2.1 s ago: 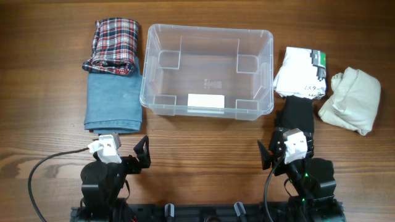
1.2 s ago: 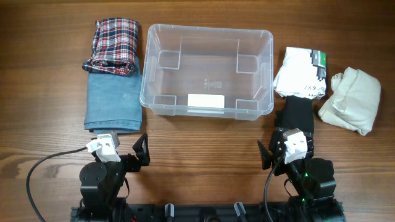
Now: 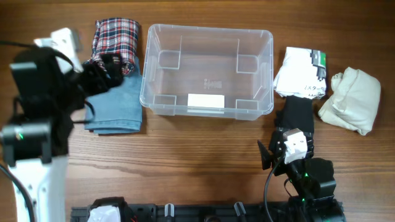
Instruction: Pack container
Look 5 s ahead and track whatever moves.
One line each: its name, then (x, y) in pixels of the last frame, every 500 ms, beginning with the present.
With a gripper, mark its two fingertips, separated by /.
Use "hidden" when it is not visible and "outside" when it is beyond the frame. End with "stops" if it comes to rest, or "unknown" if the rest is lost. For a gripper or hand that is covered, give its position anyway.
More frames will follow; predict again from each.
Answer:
folded blue jeans: (114, 97) (114, 97) (116, 97) (115, 74) (133, 49) (218, 54) (222, 71) (224, 78) stops
folded plaid shirt: (113, 47) (113, 47) (114, 46) hidden hidden (104, 47) (104, 47) (105, 47) (106, 47) stops
left gripper: (118, 57)/(104, 55) (98, 84)/(87, 82) (105, 97)/(99, 100) (105, 78)/(101, 81) (125, 52)/(121, 56) (213, 47)/(210, 53) (211, 39)/(211, 52) (167, 39)/(165, 53) (105, 52)/(96, 62) (110, 88)/(98, 96) (96, 41)/(90, 49)

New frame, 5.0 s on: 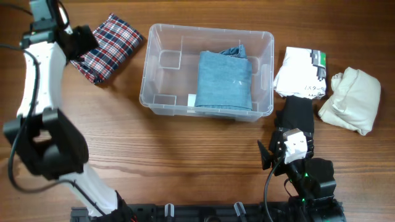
folded plaid shirt: (108, 49) (110, 49) (103, 67) (98, 74) (100, 74) (107, 72) (107, 75) (115, 66) (158, 54) (184, 71) (175, 73)
left gripper: (96, 41)/(90, 49) (101, 55)/(96, 63) (99, 66)/(93, 74) (89, 55)/(82, 64) (77, 70)/(74, 79) (88, 66)/(84, 72) (97, 68)/(92, 72) (110, 62)/(105, 65) (153, 51)/(148, 55) (186, 65)/(181, 70) (181, 65)/(176, 70)

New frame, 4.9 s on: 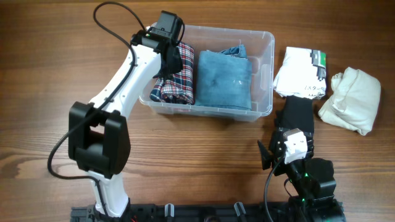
folded plaid shirt: (175, 73) (176, 70) (174, 72) (176, 73) (183, 70) (195, 62) (175, 70) (171, 73) stops
left gripper: (181, 66)/(176, 70) (184, 62)/(178, 67) (183, 63)/(177, 68) (181, 65)/(176, 70) (186, 61)/(181, 66) (198, 55)/(192, 60) (180, 59)/(174, 64) (180, 62)/(173, 68) (184, 72)/(174, 75) (182, 70)/(173, 74) (168, 70)/(159, 67)

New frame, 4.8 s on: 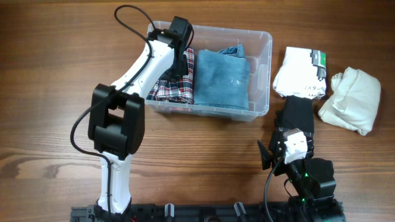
folded cream garment: (351, 101) (351, 101) (351, 101) (351, 101) (351, 101) (351, 101) (349, 86) (273, 52) (228, 69) (180, 65) (180, 73)
left gripper: (184, 74)/(174, 78) (145, 64)/(136, 51) (120, 99)/(106, 77) (98, 132)/(81, 103) (96, 137)/(80, 107) stops
right gripper: (259, 141)/(280, 132) (260, 136)/(281, 129) (250, 119)/(273, 116) (241, 93)/(264, 92) (303, 92)/(318, 95) (364, 103)/(370, 109) (362, 90)/(368, 95) (291, 57)/(296, 62) (241, 67)/(246, 70) (194, 65)/(199, 68) (197, 63)/(202, 67)

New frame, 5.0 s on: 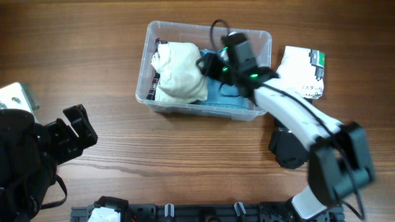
white printed T-shirt: (299, 72) (299, 72) (298, 72) (302, 64) (268, 53) (218, 59) (226, 75) stops
taped black garment roll: (293, 132) (293, 132) (293, 132) (293, 132) (293, 132) (293, 132) (292, 132) (291, 131) (277, 115) (254, 87) (239, 69)
right gripper: (197, 63)/(202, 67) (243, 69)/(249, 73) (290, 76)/(295, 79) (307, 64)/(312, 67) (272, 48)/(277, 51) (229, 55)/(234, 58) (254, 82)/(259, 85) (284, 109)/(289, 114) (284, 105)/(288, 111) (263, 81)/(267, 86) (251, 58)/(254, 66)

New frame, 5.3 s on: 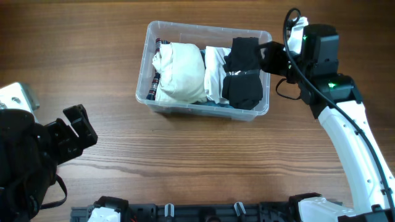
left gripper: (96, 137)/(80, 107) (96, 137)/(80, 107) (96, 137)/(80, 107) (96, 137)/(80, 107) (96, 137)/(80, 107) (96, 137)/(80, 107) (96, 137)/(80, 107) (94, 120)/(67, 101) (90, 91)/(44, 93) (133, 122)/(98, 122) (143, 131)/(111, 132)
right gripper: (257, 47)/(260, 60) (243, 64)/(246, 75) (251, 57)/(258, 74) (281, 79)/(305, 89) (304, 99)/(341, 104) (300, 109)/(334, 116) (296, 119)/(327, 128) (294, 123)/(325, 133) stops

